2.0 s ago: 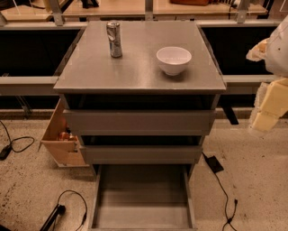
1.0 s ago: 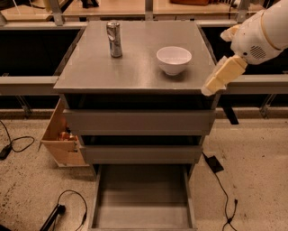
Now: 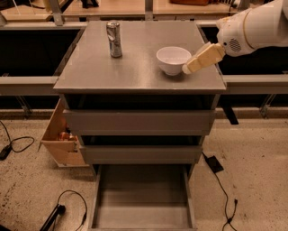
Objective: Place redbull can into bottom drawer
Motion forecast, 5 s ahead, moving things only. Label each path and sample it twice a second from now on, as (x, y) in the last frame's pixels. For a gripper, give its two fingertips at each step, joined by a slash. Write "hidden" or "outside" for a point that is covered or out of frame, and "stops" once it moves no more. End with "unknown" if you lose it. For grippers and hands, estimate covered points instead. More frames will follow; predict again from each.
silver Red Bull can: (114, 39) (114, 39) (114, 39) (114, 39) (114, 39) (114, 39) (114, 39) (114, 39) (113, 39) (112, 40) (116, 33)
robot gripper with yellow fingers: (185, 70)/(217, 23) (164, 61)/(191, 21) (143, 55)/(168, 22) (127, 46)/(156, 20) (123, 44)/(151, 19) (114, 40)/(144, 17) (106, 40)/(135, 19) (100, 41)/(126, 22) (98, 40)/(113, 26) (100, 39)/(108, 30) (105, 29)/(110, 23)

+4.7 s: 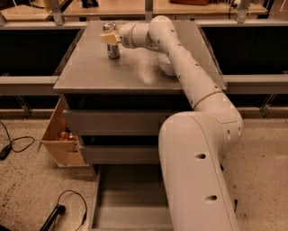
silver Red Bull can: (112, 41) (118, 29) (124, 17) (131, 18) (138, 45) (146, 72) (148, 81) (152, 103) (157, 128) (156, 140) (156, 141)
robot gripper with yellow fingers: (101, 38)/(106, 31) (106, 24)/(112, 19) (111, 11)/(118, 8) (117, 11)/(125, 8) (124, 41)/(135, 33) (131, 71)/(144, 58) (134, 81)/(147, 66) (138, 103)/(151, 89) (144, 129)/(156, 115) (145, 142)/(156, 128) (144, 143)/(155, 129)

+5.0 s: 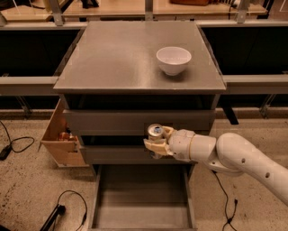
silver Red Bull can: (156, 141) (157, 154) (157, 167) (154, 169) (151, 174) (146, 181) (145, 184) (142, 190) (140, 195) stops
robot gripper with yellow fingers: (144, 143)/(155, 129) (147, 155)/(156, 142) (148, 169)/(156, 157) (146, 170)/(154, 158) (142, 176)/(150, 164) (139, 183)/(146, 172) (138, 185)/(144, 175) (135, 191)/(141, 181) (133, 197)/(139, 186) (131, 198)/(136, 187) (131, 198)/(136, 187)

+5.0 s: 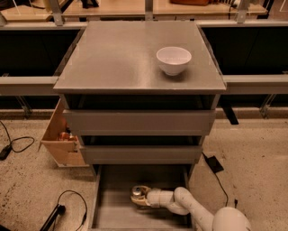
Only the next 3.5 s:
robot gripper with yellow fingers: (131, 198)/(136, 187) (131, 202)/(136, 187) (131, 210)/(139, 184) (136, 215)/(144, 180) (145, 217)/(149, 180) (160, 218)/(159, 177) (178, 219)/(170, 173) (189, 217)/(177, 168)

